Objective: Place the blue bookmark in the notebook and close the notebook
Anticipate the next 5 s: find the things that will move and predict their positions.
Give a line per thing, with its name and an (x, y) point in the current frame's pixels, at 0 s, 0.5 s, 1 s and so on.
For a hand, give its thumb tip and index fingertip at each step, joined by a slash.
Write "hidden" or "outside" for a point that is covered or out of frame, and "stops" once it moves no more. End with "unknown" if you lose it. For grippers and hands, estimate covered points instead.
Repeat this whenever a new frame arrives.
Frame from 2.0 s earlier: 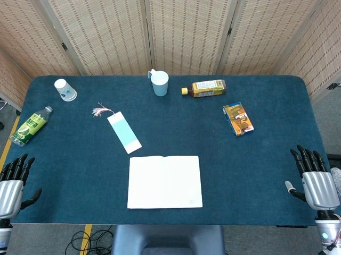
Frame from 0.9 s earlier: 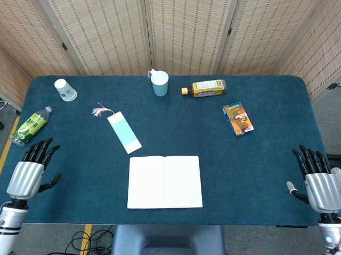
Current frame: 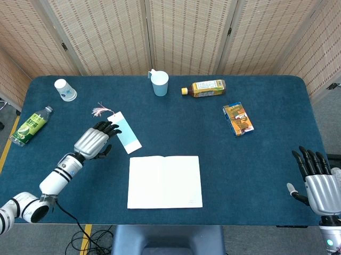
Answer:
blue bookmark with pink tassel: (124, 132) (124, 132) (124, 132) (122, 132) (116, 132) stops
left robot hand: (110, 146)/(121, 132) (123, 141)/(130, 131) (129, 142)/(135, 133) (130, 143)/(136, 134) (124, 141)/(127, 134) (113, 143)/(115, 137) (108, 151)/(110, 144) (116, 160)/(119, 151) (129, 158)/(132, 147) (129, 145)/(133, 135) (127, 140)/(130, 132)
right robot hand: (288, 184)/(293, 151) (287, 184)/(291, 151) (287, 183)/(291, 151) (288, 184)/(292, 151) (288, 184)/(293, 152) (289, 185)/(293, 153) (288, 186)/(293, 153) (289, 186)/(294, 154) (292, 187)/(298, 155) (294, 189)/(300, 157) (295, 190)/(301, 157)

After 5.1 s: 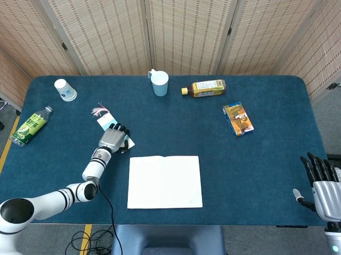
blue bookmark with pink tassel: (115, 132) (108, 133) (96, 138) (96, 139) (96, 139) (98, 140) (108, 144) (119, 150) stops
left robot hand: (126, 141)/(129, 133) (118, 141)/(121, 133) (108, 149)/(109, 141) (91, 146)/(92, 137) (82, 142)/(80, 134) (90, 143)/(91, 135) (106, 147)/(107, 138) (121, 157)/(126, 144) (118, 168)/(127, 145) (119, 171)/(129, 149) (115, 171)/(124, 147)

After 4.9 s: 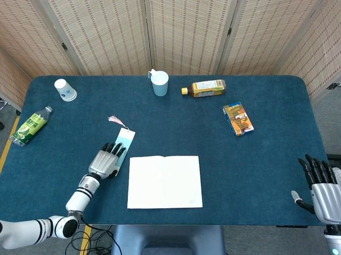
left robot hand: (116, 171)/(126, 148) (110, 168)/(117, 145) (118, 180)/(132, 151) (114, 171)/(123, 148) (105, 164)/(111, 140) (108, 160)/(110, 136) (113, 158)/(113, 136) (115, 158)/(114, 138) (117, 160)/(116, 140) (120, 164)/(121, 144) (116, 166)/(124, 144)
right robot hand: (293, 191)/(299, 159) (293, 192)/(299, 159) (295, 192)/(302, 160) (296, 192)/(303, 160) (296, 193)/(303, 161) stops

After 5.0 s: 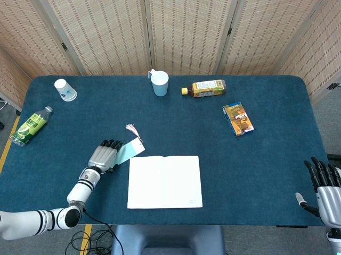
left robot hand: (116, 166)/(124, 144) (116, 166)/(123, 145) (113, 163)/(119, 141) (112, 162)/(119, 141) (110, 161)/(114, 140) (111, 165)/(118, 144) (112, 165)/(117, 145) (112, 164)/(117, 145) (111, 163)/(116, 145) stops

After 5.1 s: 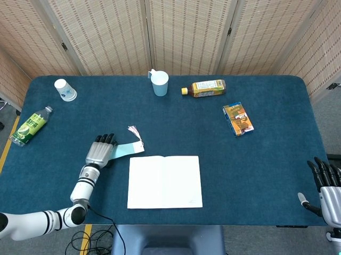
blue bookmark with pink tassel: (121, 150) (131, 151) (151, 164) (169, 186) (176, 193) (177, 183) (177, 183) (177, 183) (176, 183) (174, 184) (173, 185)
left robot hand: (112, 161)/(117, 143) (121, 162)/(128, 143) (139, 171)/(149, 154) (154, 188)/(168, 173) (160, 193)/(177, 180) (161, 184)/(178, 171) (160, 188)/(176, 173) (174, 186)/(183, 175) (178, 186)/(185, 175) (179, 192)/(185, 182) (169, 190)/(174, 181)

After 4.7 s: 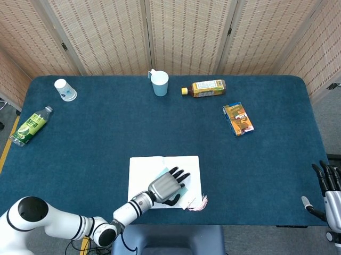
left robot hand: (179, 195)/(184, 185) (162, 187)/(166, 178) (150, 185)/(154, 176) (153, 183)/(158, 174) (159, 178)/(164, 168) (130, 160)/(136, 143) (97, 157)/(102, 137) (84, 159)/(89, 139) (78, 160)/(82, 140) (76, 161)/(80, 141) (74, 161)/(78, 142)
right robot hand: (303, 197)/(313, 165) (302, 197)/(311, 165) (300, 198)/(310, 165) (303, 198)/(313, 166) (303, 199)/(313, 166) (281, 199)/(280, 167) (245, 205)/(228, 177) (213, 205)/(190, 181) (195, 207)/(169, 186) (185, 207)/(159, 187) (174, 206)/(146, 187)

